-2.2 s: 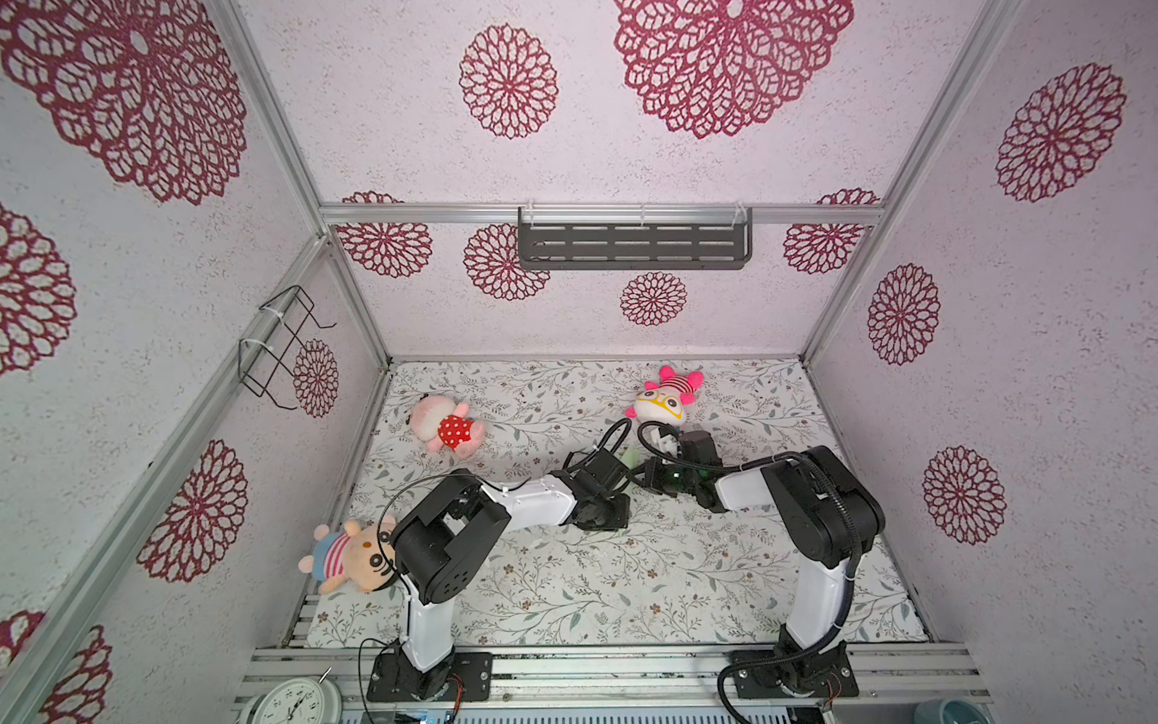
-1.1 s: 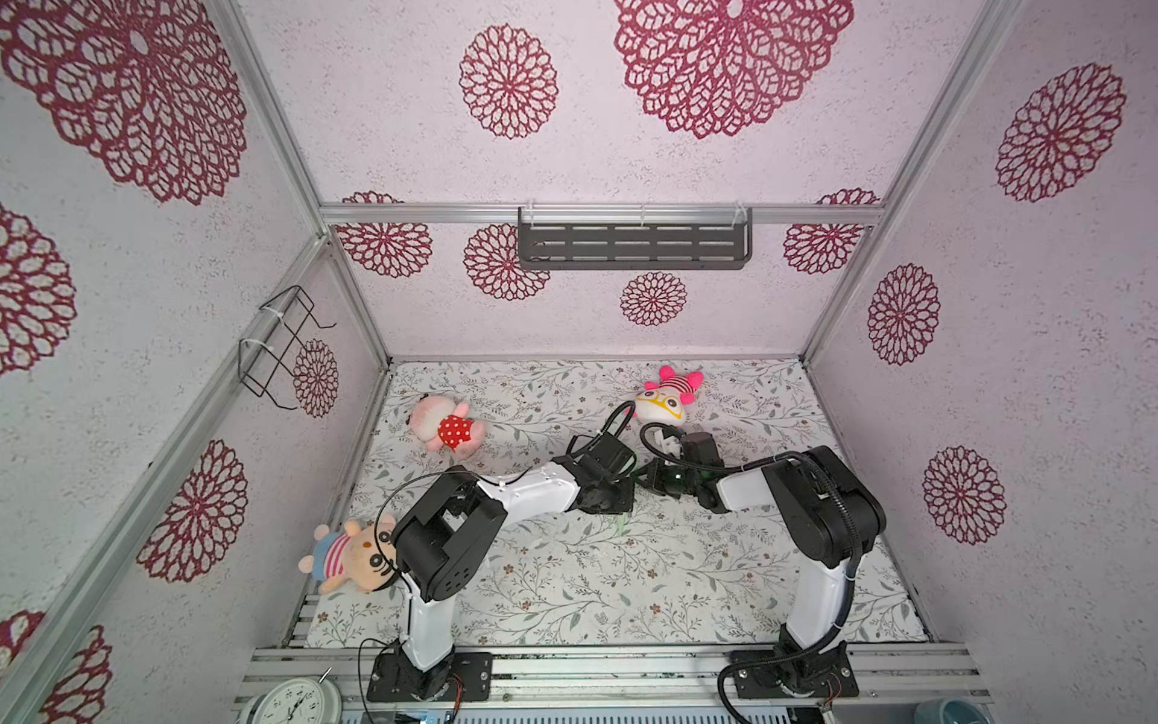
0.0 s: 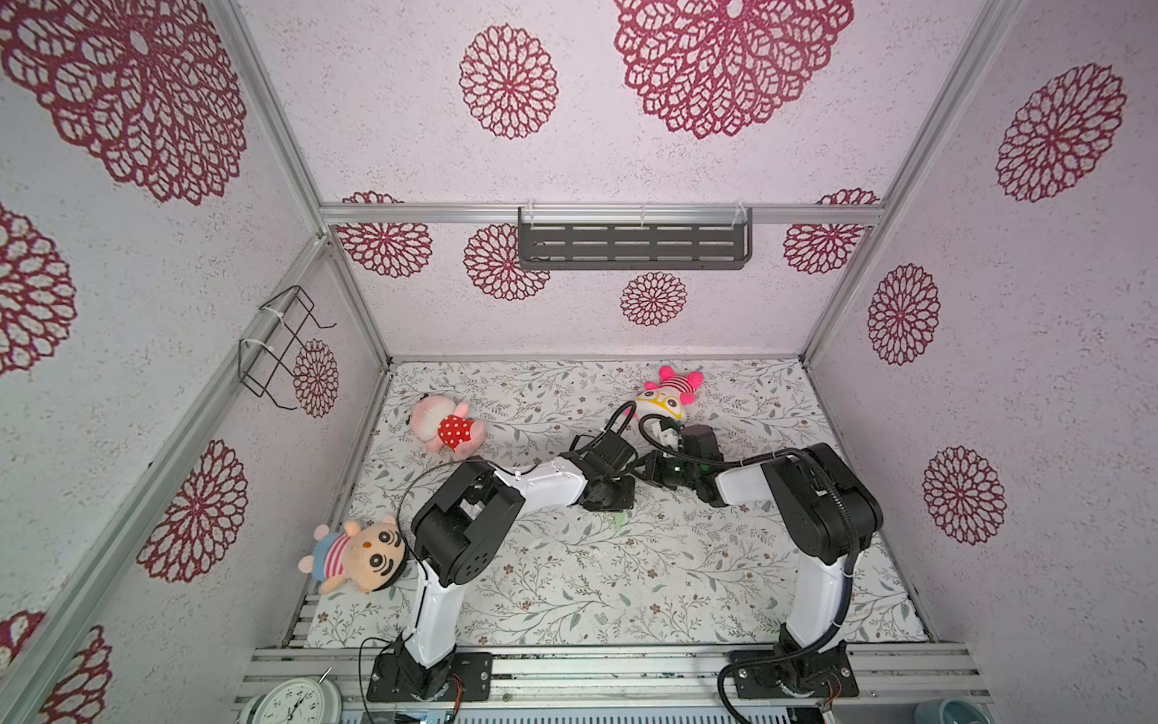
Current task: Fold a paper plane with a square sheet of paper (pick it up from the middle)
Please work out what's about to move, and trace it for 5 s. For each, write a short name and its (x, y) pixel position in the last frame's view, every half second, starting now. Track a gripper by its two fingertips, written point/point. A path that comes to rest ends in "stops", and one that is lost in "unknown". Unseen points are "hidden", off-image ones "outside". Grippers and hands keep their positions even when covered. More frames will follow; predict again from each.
robot's right gripper: (628, 467)/(629, 467) (641, 459)/(641, 459) (635, 459)/(635, 460) (635, 458)/(635, 458) (646, 452)/(647, 452) (629, 474)/(630, 474) stops

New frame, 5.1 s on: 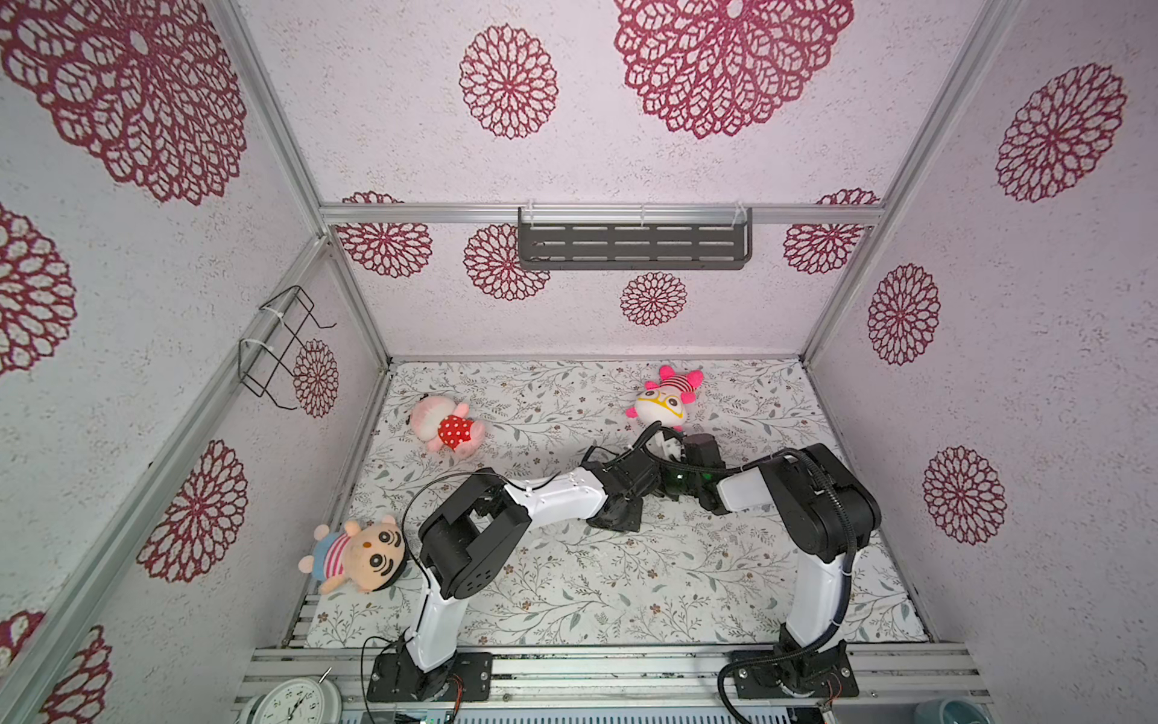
robot's left gripper: (622, 523)/(622, 523) (620, 525)/(621, 526) (620, 515)/(622, 515) (614, 521)/(616, 521) (615, 527)/(615, 527) (612, 533)/(612, 533) (595, 514)/(606, 515) (501, 473)/(547, 463) (473, 476)/(519, 463) stops
robot's right gripper: (630, 477)/(630, 477) (630, 476)/(630, 477) (630, 476)/(630, 477) (630, 476)/(630, 477) (629, 476)/(630, 477) (629, 476)/(630, 477) (629, 473)/(631, 474) (632, 449)/(654, 454) (614, 466)/(635, 467) (633, 473)/(636, 474) (593, 459)/(593, 460)

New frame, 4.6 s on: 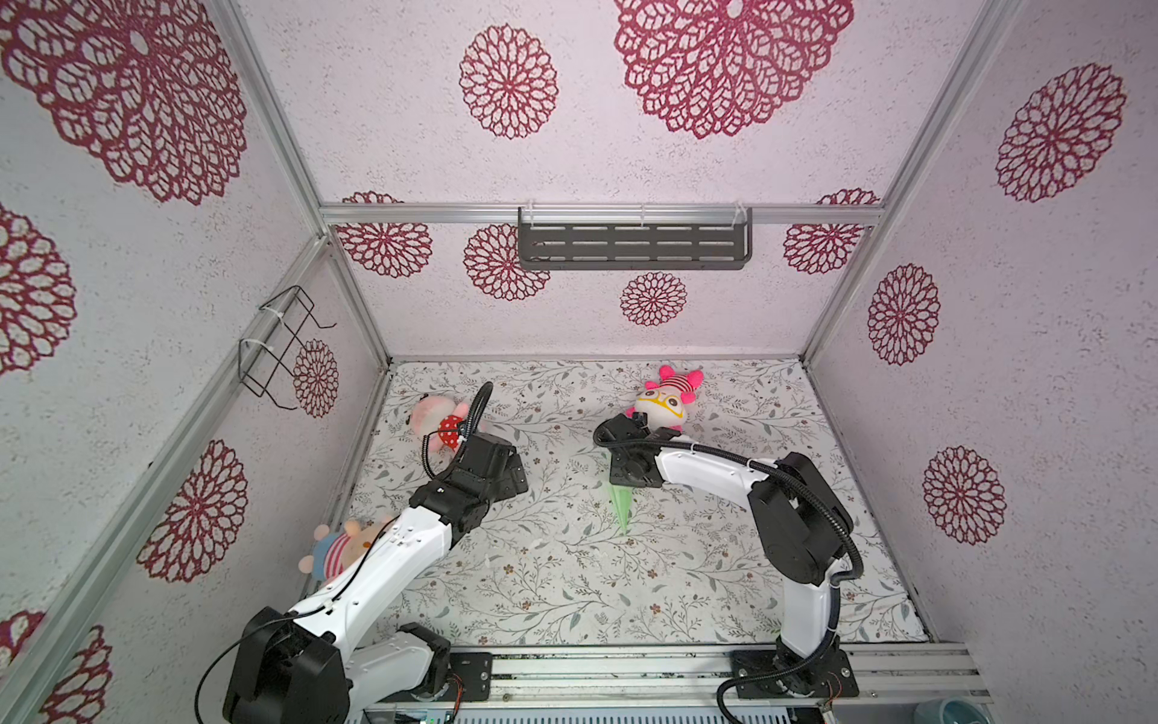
light green paper sheet: (622, 491) (605, 493) (588, 495) (583, 496) (586, 497) (585, 498) (570, 501) (555, 503) (553, 509) (558, 502) (580, 477)
robot's left gripper: (469, 480)/(515, 467) (488, 483)/(528, 466) (537, 491)/(563, 473) (568, 498)/(592, 485) (577, 517)/(594, 509) (586, 509)/(597, 504) (584, 507)/(585, 507) (552, 512)/(554, 512) (546, 524)/(556, 523) (553, 517)/(555, 517) (581, 483)/(584, 483)
robot's right gripper: (632, 473)/(633, 473) (583, 461)/(584, 461) (590, 482)/(590, 483) (596, 484)/(596, 484) (598, 484)/(598, 485) (597, 484)/(597, 484) (600, 475)/(612, 482) (633, 454)/(652, 461) (633, 457)/(652, 465) (634, 456)/(654, 464) (671, 442)/(695, 452)

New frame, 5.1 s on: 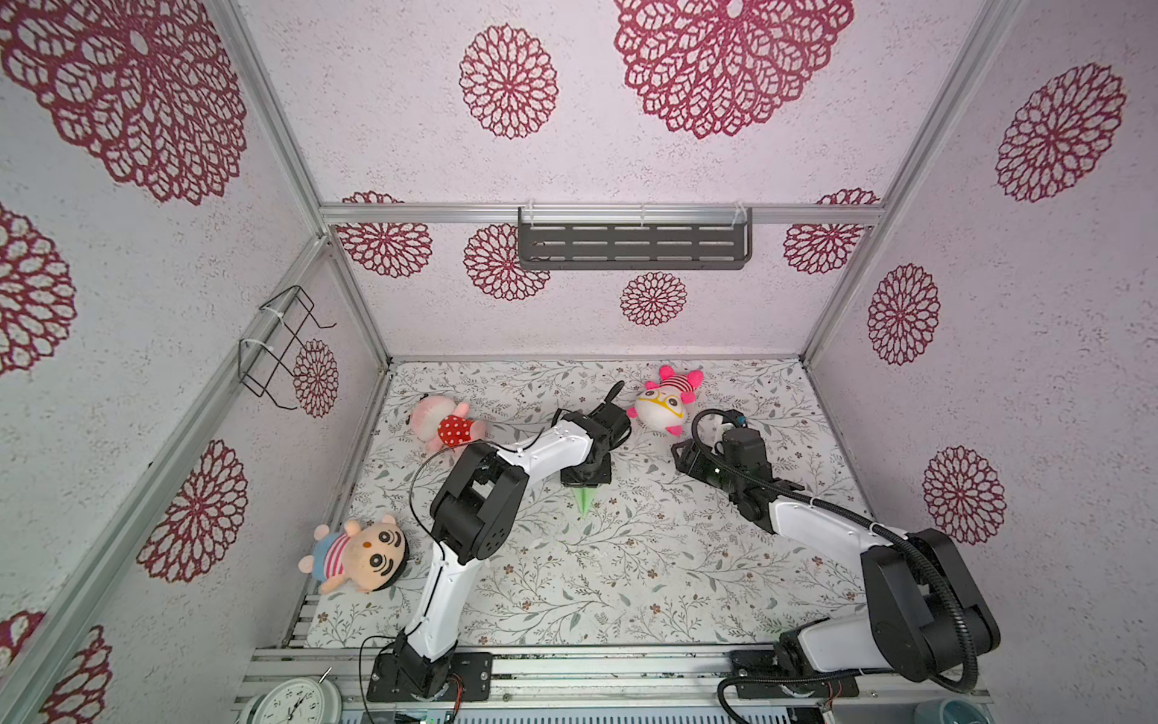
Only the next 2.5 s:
robot's left gripper: (583, 481)/(586, 481) (579, 482)/(593, 481) (512, 419)/(554, 410) (370, 501)/(416, 473) (388, 478)/(434, 462) (398, 458)/(442, 446)
robot's right gripper: (673, 448)/(696, 458) (676, 449)/(703, 461) (734, 402)/(777, 418) (764, 465)/(812, 479) (751, 459)/(797, 466) (749, 459)/(794, 465)

